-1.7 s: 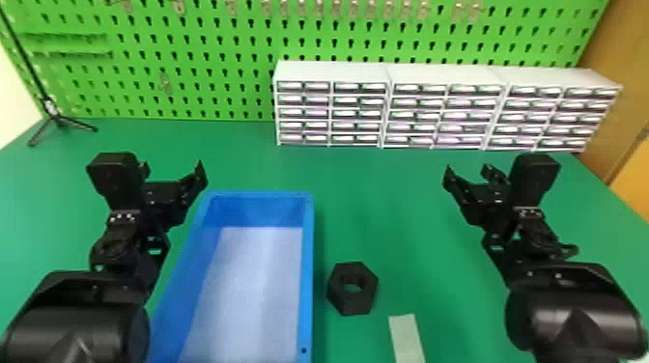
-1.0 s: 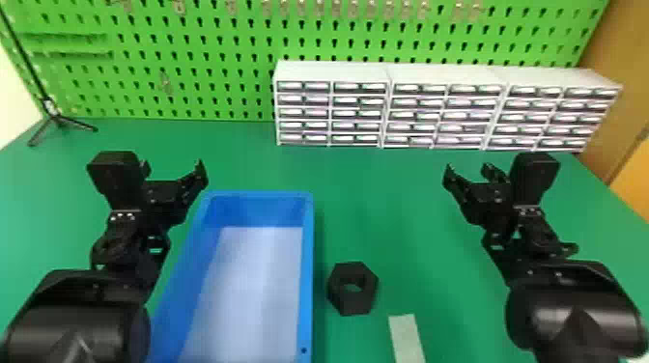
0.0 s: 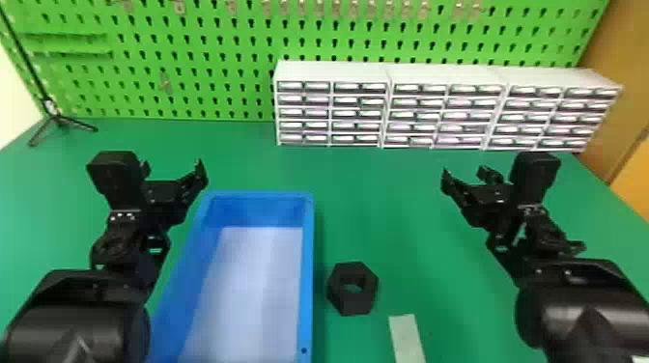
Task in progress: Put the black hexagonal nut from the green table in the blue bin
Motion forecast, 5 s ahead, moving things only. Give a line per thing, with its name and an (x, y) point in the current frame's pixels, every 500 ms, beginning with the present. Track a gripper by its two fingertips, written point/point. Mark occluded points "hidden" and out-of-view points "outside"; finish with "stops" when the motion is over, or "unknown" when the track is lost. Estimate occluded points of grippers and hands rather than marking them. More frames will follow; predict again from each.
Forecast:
robot's left gripper: (147, 162)/(197, 161) (147, 163)/(197, 162) (147, 163)/(198, 162) (147, 162)/(197, 162) (142, 158)/(193, 158) stops
robot's right gripper: (445, 170)/(476, 167) (438, 191)/(467, 184) (431, 222)/(456, 205) (421, 246)/(440, 222) (420, 272)/(434, 242) (413, 293)/(422, 260) (409, 296)/(415, 261) (406, 295)/(412, 259) (405, 297)/(411, 261) (404, 295)/(410, 259) (394, 293)/(400, 256)

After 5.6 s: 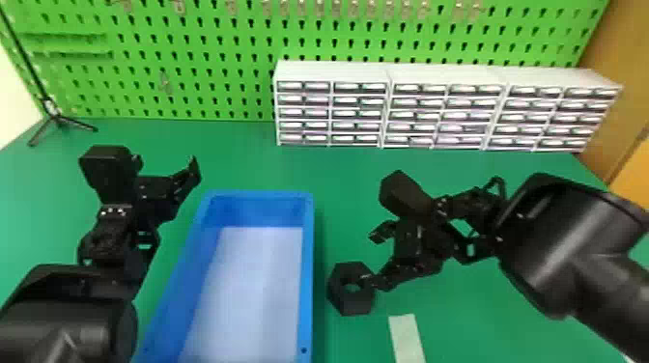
black hexagonal nut: (352, 288) (352, 288) (352, 288) (356, 287) (360, 285) (360, 283) (359, 279) (363, 276) (366, 254) (348, 230) (316, 211)
robot's right gripper: (364, 280)/(371, 243) (347, 271)/(355, 237) (340, 269)/(348, 236) (346, 270)/(353, 238) (358, 273)/(363, 241) (359, 271)/(361, 251) (356, 267)/(357, 258) (360, 266)/(361, 258) (364, 246)/(365, 238) (354, 211)/(355, 203) (318, 191)/(318, 183)

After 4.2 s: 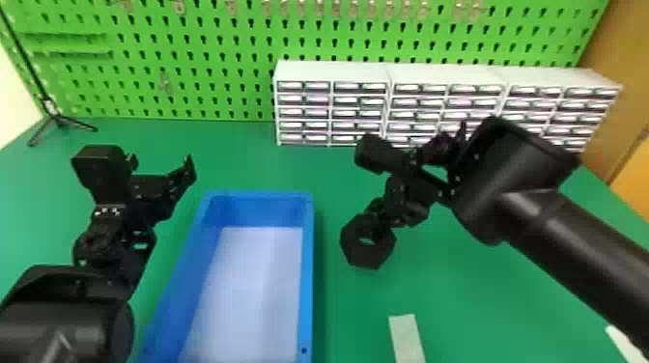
black hexagonal nut: (367, 241) (335, 222) (303, 203) (259, 216) (239, 242) (242, 262) (244, 281) (241, 285) (236, 285) stops
robot's right gripper: (363, 230)/(364, 222) (342, 202)/(343, 193) (298, 189)/(299, 180) (255, 201)/(256, 191) (235, 227)/(237, 217) (237, 247)/(238, 237) (237, 249)/(238, 236) (241, 262)/(246, 215) (245, 263)/(249, 212) (254, 246)/(261, 196) (282, 205)/(296, 163)

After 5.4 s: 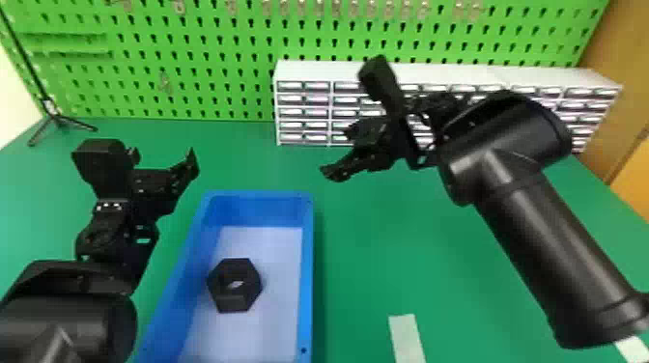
robot's left gripper: (137, 149)/(189, 149) (136, 148)/(188, 149) (136, 149)/(188, 148) (139, 149)/(190, 148) (141, 152)/(192, 150) (145, 160)/(196, 158) stops
robot's right gripper: (319, 170)/(340, 137) (351, 153)/(382, 132) (385, 147)/(424, 138) (407, 151)/(451, 149) (417, 161)/(464, 162) (418, 172)/(464, 173) (419, 172)/(465, 173) (423, 172)/(470, 174) (429, 171)/(477, 173) (429, 174)/(477, 176) (426, 176)/(473, 177)

